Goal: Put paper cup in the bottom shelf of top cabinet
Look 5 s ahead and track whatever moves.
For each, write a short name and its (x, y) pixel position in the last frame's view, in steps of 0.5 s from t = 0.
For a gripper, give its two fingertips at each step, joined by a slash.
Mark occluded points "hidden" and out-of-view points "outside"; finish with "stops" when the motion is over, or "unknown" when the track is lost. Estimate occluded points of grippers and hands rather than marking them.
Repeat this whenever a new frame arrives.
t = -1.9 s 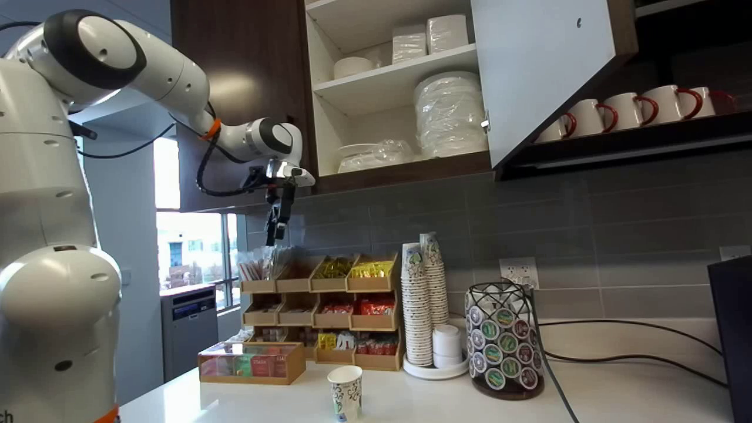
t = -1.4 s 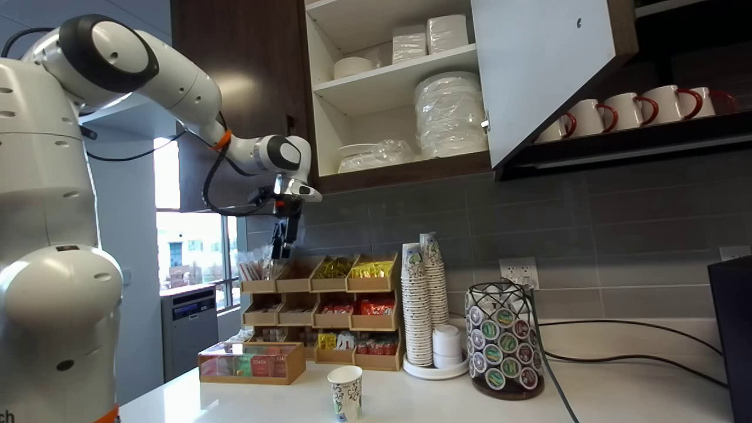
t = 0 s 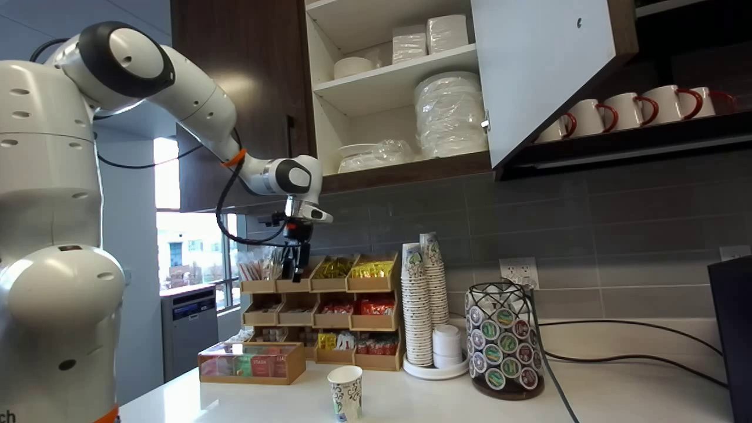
patterned paper cup: (345, 392) (345, 392) (345, 392) (345, 392) (345, 392) (345, 392) (345, 392) (345, 392) (342, 380) (335, 348) (327, 317)
gripper: (297, 282)/(286, 279) (322, 309)/(303, 307) (326, 310)/(307, 308) (346, 329)/(325, 326) (361, 353)/(340, 346) (359, 373)/(339, 361) (362, 386)/(343, 372) (367, 392)/(353, 380) (360, 389)/(357, 386) (368, 361)/(367, 360) (344, 315)/(344, 315)

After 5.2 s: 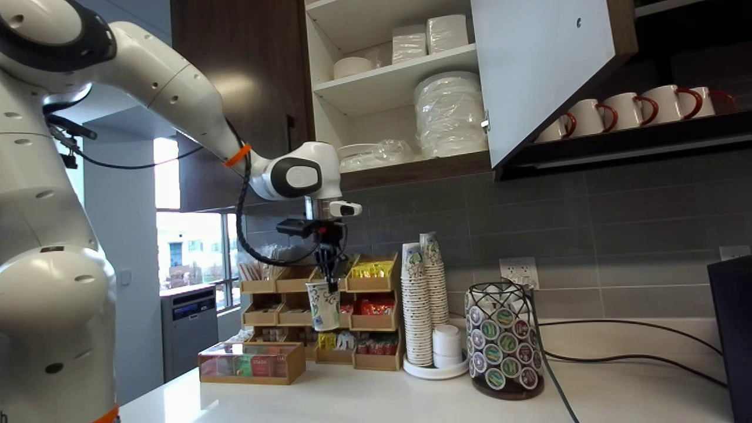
patterned paper cup: (324, 304) (330, 291) (345, 241) (354, 212) (362, 193) (375, 166) (387, 140) (392, 133) (390, 141) (394, 143) (396, 143)
gripper: (334, 292)/(334, 292) (339, 280)/(338, 280) (354, 225)/(353, 225) (364, 191)/(363, 191) (367, 172)/(367, 172) (375, 134)/(375, 134) (393, 124)/(392, 125) (398, 118)/(398, 118) (397, 127)/(396, 127) stops

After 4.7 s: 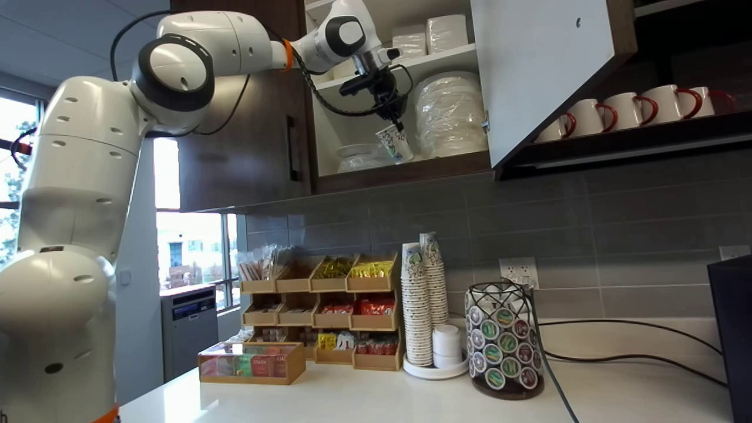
gripper: (402, 130)/(402, 130) (402, 130)/(401, 131) (410, 131)/(399, 134) (416, 125)/(394, 131) (419, 136)/(400, 140) (417, 132)/(407, 135) (416, 129)/(415, 129) (419, 121)/(418, 121) (421, 119)/(420, 120) (422, 125)/(421, 125) (423, 128)/(422, 128)

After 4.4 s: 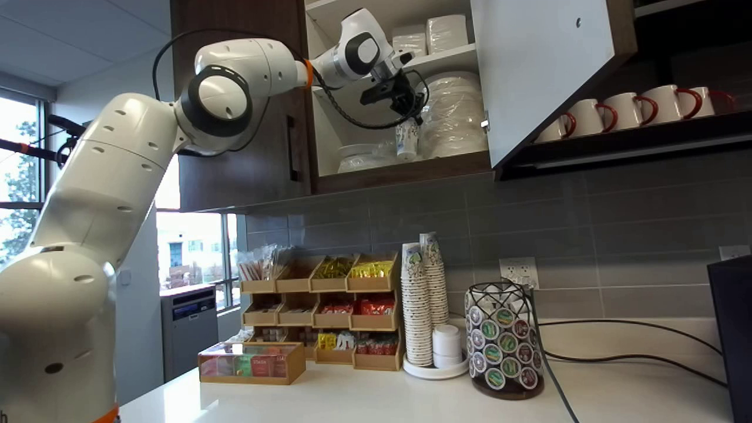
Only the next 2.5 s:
gripper: (422, 124)/(421, 124) (423, 127)/(422, 127) (424, 128)/(415, 130) (423, 122)/(404, 126) (411, 103)/(389, 112) (384, 101)/(361, 113)

